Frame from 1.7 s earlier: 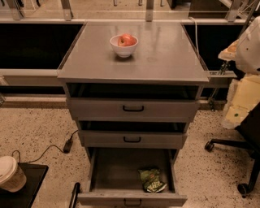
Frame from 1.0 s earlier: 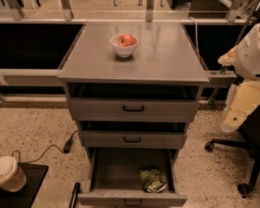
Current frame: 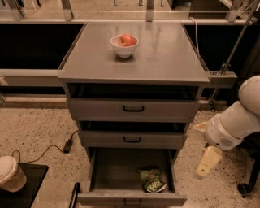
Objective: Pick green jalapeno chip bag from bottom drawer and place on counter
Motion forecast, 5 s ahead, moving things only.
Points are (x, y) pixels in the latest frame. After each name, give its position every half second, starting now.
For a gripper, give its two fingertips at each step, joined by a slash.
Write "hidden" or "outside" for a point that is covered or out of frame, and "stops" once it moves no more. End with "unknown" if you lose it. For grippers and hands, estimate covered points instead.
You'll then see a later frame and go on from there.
robot gripper: (197, 177)/(194, 128) (185, 176)/(178, 132) (181, 178)/(174, 135) (177, 181)/(172, 139) (160, 186)/(165, 147) (147, 174)/(157, 140) (152, 175)/(162, 143) (157, 177)/(166, 148) (155, 179)/(161, 152) (149, 182)/(156, 155) (138, 187)/(148, 159)

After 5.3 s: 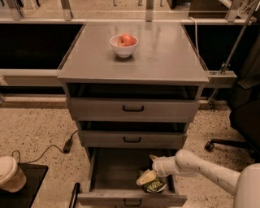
robot gripper: (138, 183)/(150, 156) (140, 185)/(153, 158) (149, 189)/(163, 161) (149, 191)/(161, 163) (147, 194)/(158, 166) (147, 193)/(159, 167) (153, 186)/(167, 162) (151, 188)/(164, 163) (149, 189)/(160, 165) (146, 188)/(156, 165) (146, 185)/(154, 167)

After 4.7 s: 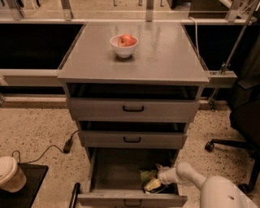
green jalapeno chip bag: (152, 181) (151, 181) (150, 181) (152, 179) (161, 177) (170, 174) (173, 171) (174, 165) (174, 154) (180, 137) (182, 132)
robot gripper: (146, 188)/(156, 165) (146, 184)/(152, 168) (146, 181)/(150, 172) (149, 178)/(152, 173) (158, 173)/(160, 169) (168, 169)/(169, 165) (170, 166)/(172, 162) (170, 160)/(172, 156) (171, 149)/(173, 145) (177, 131)/(178, 128) (178, 126)/(180, 122)

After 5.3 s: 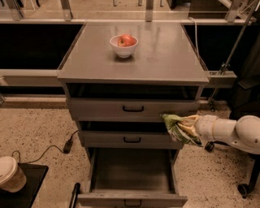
green jalapeno chip bag: (181, 130) (193, 102) (207, 74) (206, 68) (199, 68) (189, 69) (181, 63) (182, 63) (182, 63) (182, 66) (181, 73)
robot gripper: (178, 124)/(179, 120) (191, 95)/(192, 91) (205, 65)/(206, 60) (205, 60)/(206, 55) (198, 60)/(199, 56) (187, 61)/(187, 57) (176, 55)/(176, 51) (177, 55)/(177, 51) (177, 55)/(177, 51) (177, 59)/(179, 47) (178, 70)/(186, 36)

